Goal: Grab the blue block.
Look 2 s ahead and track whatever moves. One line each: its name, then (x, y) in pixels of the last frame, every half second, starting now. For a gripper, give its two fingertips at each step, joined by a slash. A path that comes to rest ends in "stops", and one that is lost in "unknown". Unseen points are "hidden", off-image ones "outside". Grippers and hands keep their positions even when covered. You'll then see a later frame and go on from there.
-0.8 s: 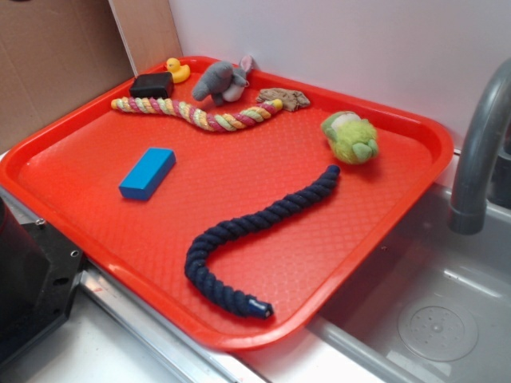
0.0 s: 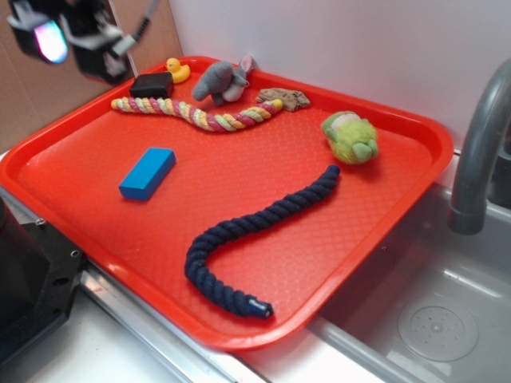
blue block: (148, 174) (150, 176) (152, 179) (122, 156) (63, 91)
robot's right gripper: (54, 60)/(107, 74) (113, 127)/(165, 137) (133, 169)/(183, 176) (135, 173)/(170, 181) (71, 90)/(100, 99)

